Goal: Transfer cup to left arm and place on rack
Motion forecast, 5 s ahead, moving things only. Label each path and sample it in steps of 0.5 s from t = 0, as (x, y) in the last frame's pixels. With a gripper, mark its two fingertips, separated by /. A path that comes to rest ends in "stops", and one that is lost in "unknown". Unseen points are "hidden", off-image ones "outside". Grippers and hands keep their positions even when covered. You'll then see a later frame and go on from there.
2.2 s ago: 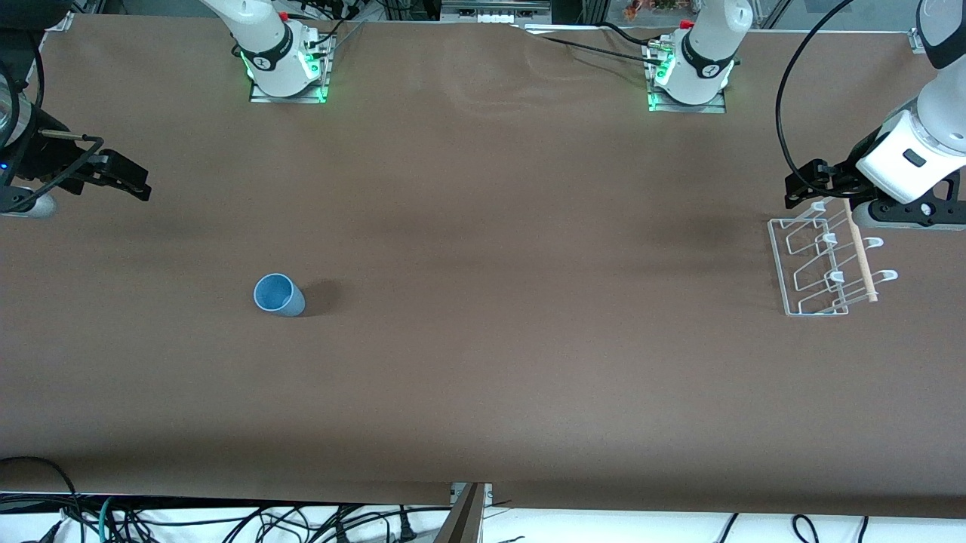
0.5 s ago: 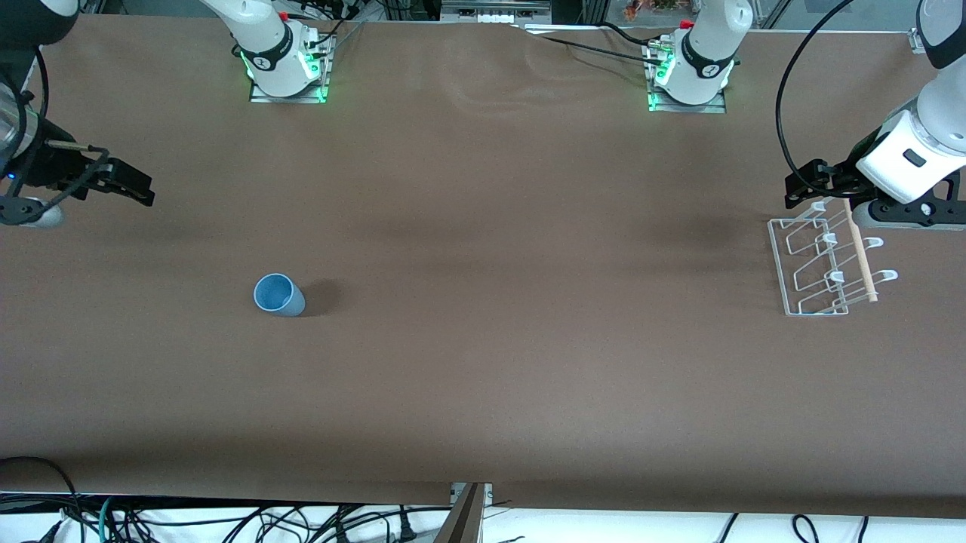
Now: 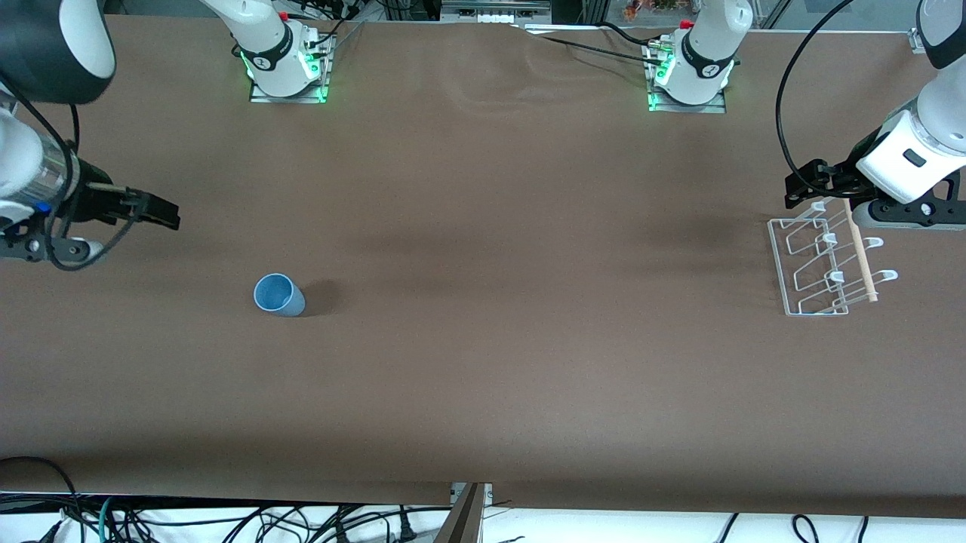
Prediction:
blue cup: (279, 296) (279, 296) (279, 296) (279, 296) (279, 296) (279, 296) (278, 297) (278, 297) (302, 295) (339, 291) (407, 280)
robot's left gripper: (789, 203)/(848, 205) (789, 203)/(848, 205) (789, 202)/(848, 205) (789, 202)/(848, 205) (789, 202)/(848, 205) (789, 202)/(848, 205) (789, 202)/(848, 205) (789, 202)/(848, 205) (789, 202)/(848, 205) (783, 201)/(842, 204) (727, 196)/(783, 205)
robot's right gripper: (117, 219)/(174, 224) (159, 253)/(211, 256) (200, 282)/(247, 284) (218, 290)/(262, 291) (229, 293)/(272, 294) (233, 295)/(275, 296) (240, 296)/(275, 297) (256, 297)/(261, 297) (266, 299)/(268, 299) (318, 287)/(319, 288) (388, 275)/(390, 275)

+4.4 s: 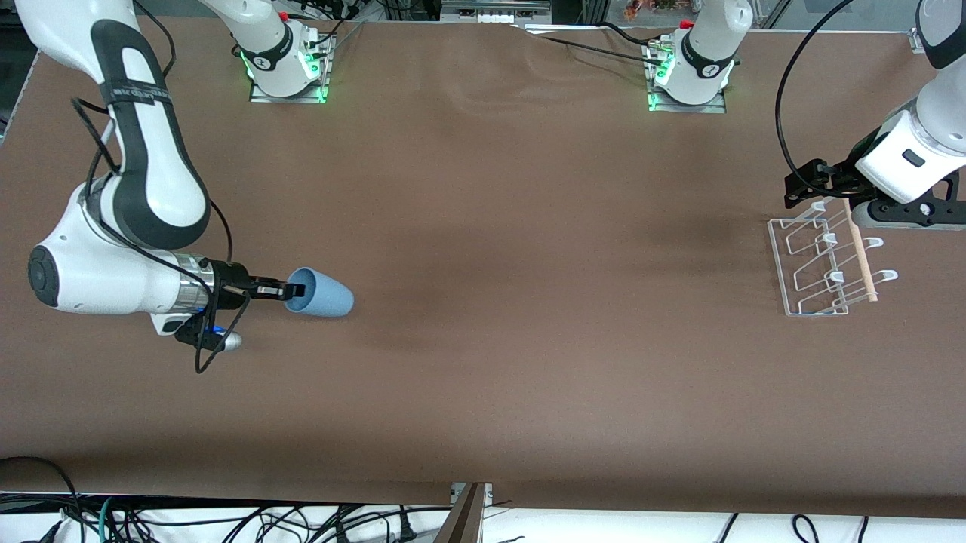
blue cup: (320, 294) (388, 283) (456, 272) (502, 264) (511, 259) (520, 255) (526, 252) (525, 253) (525, 253) (559, 248) (606, 239)
robot's left gripper: (788, 202)/(848, 204) (747, 200)/(804, 206) (680, 192)/(730, 218) (632, 180)/(665, 226) (590, 210)/(608, 266) (554, 219)/(570, 277) (539, 223)/(548, 279) (531, 237)/(537, 281) (531, 238)/(537, 282) (533, 235)/(538, 279) (603, 223)/(604, 265)
robot's right gripper: (300, 289)/(302, 290) (366, 277)/(368, 277) (450, 270)/(452, 270) (484, 263)/(486, 263) (500, 254)/(502, 254) (505, 251)/(506, 251) (505, 251)/(507, 251) (504, 252)/(506, 252) (503, 253)/(506, 253) (459, 258)/(481, 259) (387, 274)/(415, 272)

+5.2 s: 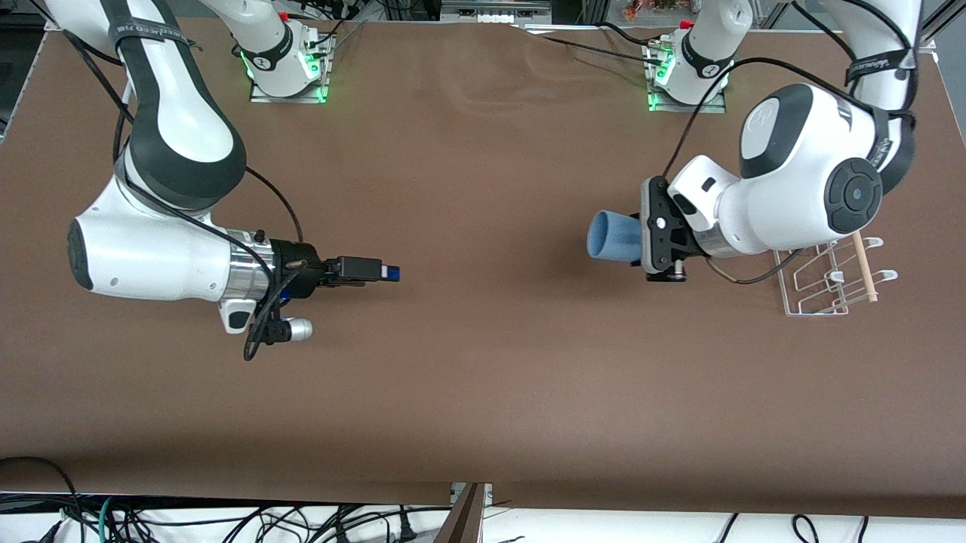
blue cup: (622, 237) (720, 237) (819, 237) (845, 242) (845, 248) (850, 253) (855, 259) hidden hidden hidden hidden
robot's left gripper: (634, 221)/(635, 262) (728, 207)/(735, 249) (816, 214)/(831, 254) (838, 224)/(863, 258) (854, 229)/(885, 259) (844, 238)/(874, 267) (846, 241)/(877, 269) (845, 241)/(884, 276) (819, 238)/(861, 268) (780, 247)/(837, 265) (758, 247)/(820, 259)
robot's right gripper: (364, 280)/(396, 275) (278, 290)/(320, 277) (195, 287)/(248, 277) (84, 242)/(148, 239) (62, 204)/(130, 200) (63, 196)/(130, 193) stops

